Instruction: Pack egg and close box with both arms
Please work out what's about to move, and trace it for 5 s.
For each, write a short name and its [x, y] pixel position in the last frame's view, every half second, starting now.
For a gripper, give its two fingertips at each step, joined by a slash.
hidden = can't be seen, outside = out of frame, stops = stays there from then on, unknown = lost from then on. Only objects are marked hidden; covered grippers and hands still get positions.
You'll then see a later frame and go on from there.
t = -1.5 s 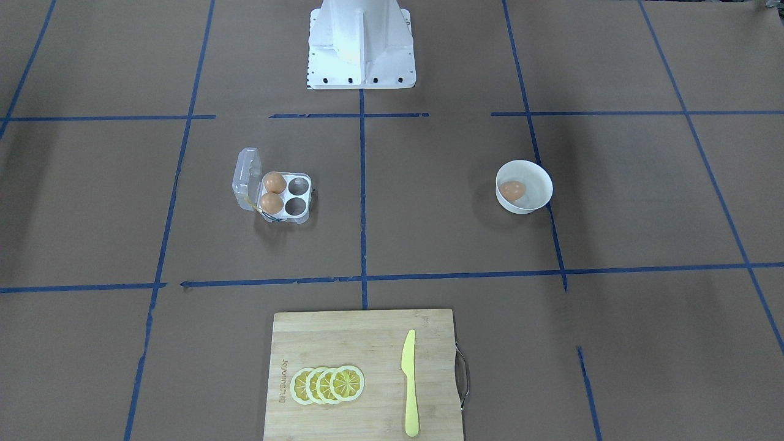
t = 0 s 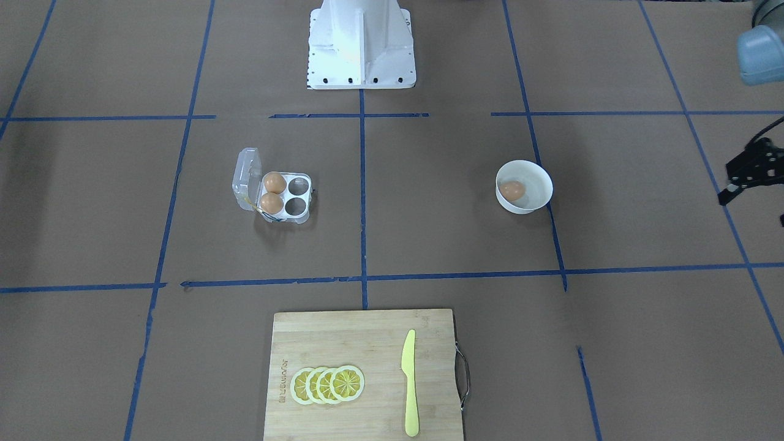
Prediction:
robot's left gripper: [781, 223]/[723, 202] [668, 176]/[620, 169] [580, 165]/[540, 166] [555, 174]/[519, 177] [546, 186]/[512, 189] [542, 189]/[510, 192] [537, 187]/[505, 190] [533, 188]/[502, 190] stops

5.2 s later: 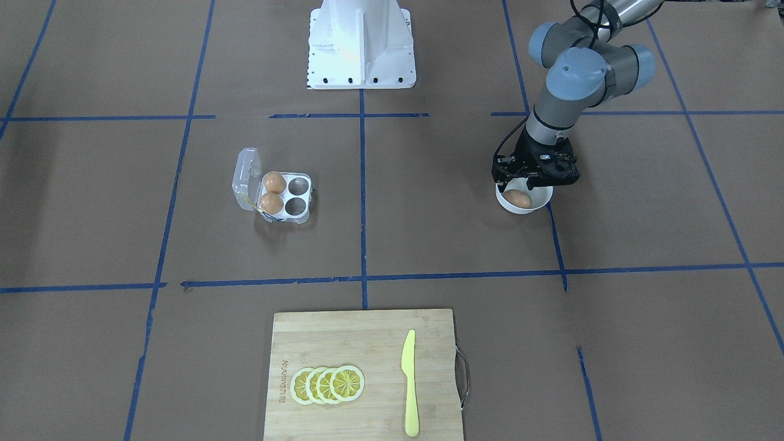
brown egg: [518, 198] [519, 200] [521, 202] [521, 204] [520, 207] [521, 208] [524, 211] [529, 221] [529, 227] [508, 220] [469, 202]
white bowl: [523, 186] [522, 188] [521, 190] [521, 192] [521, 195] [522, 196] [524, 198] [525, 207] [526, 212] stops
robot's left gripper: [527, 189]/[501, 191] [523, 191]/[495, 193] [525, 195]/[497, 197] [526, 201]/[504, 202] [517, 200]/[511, 200] [530, 201]/[505, 203] [541, 212]/[509, 216] [542, 222]/[511, 226] [539, 228]/[512, 232] [542, 229]/[515, 233] [547, 208]/[519, 211]

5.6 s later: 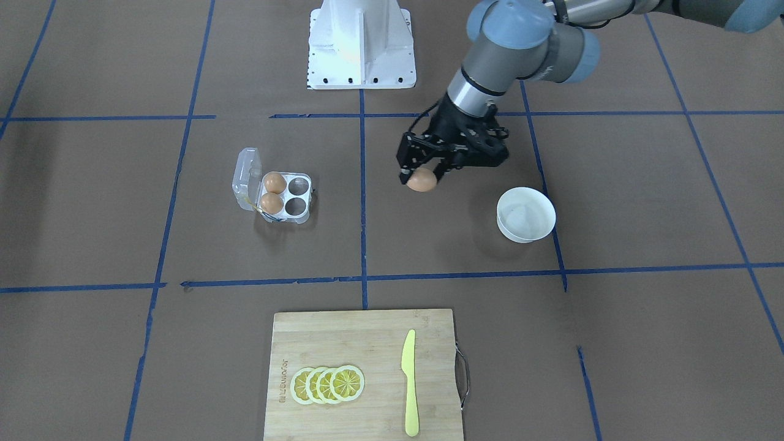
brown egg: [421, 180] [378, 185] [335, 189] [292, 194] stops
robot's left gripper: [433, 183]/[405, 183] [324, 168]/[296, 164] [299, 183]/[272, 179] [307, 184]/[268, 178] [330, 189]/[287, 182] [401, 192]/[354, 185] [516, 212]/[461, 204] [650, 241]/[589, 232] [750, 249]/[681, 239] [783, 238]/[717, 227] outside
robot's right gripper: outside outside outside outside outside [27, 207]/outside [142, 180]/[127, 181] [230, 169]/[230, 169] [297, 166]/[297, 166] [291, 168]/[273, 170] [164, 181]/[112, 184]

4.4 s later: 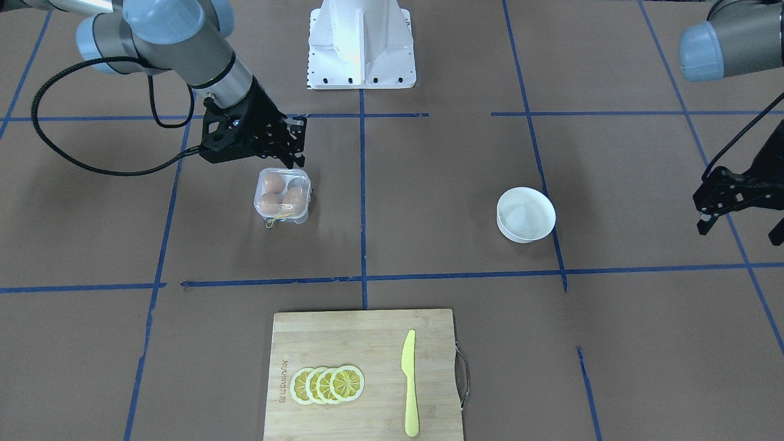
robot's left gripper: [773, 243]/[705, 233] outside/[775, 215] outside outside outside outside outside stops
robot's right gripper: [299, 165]/[294, 166] [207, 180]/[162, 182] outside outside outside outside outside outside outside outside outside

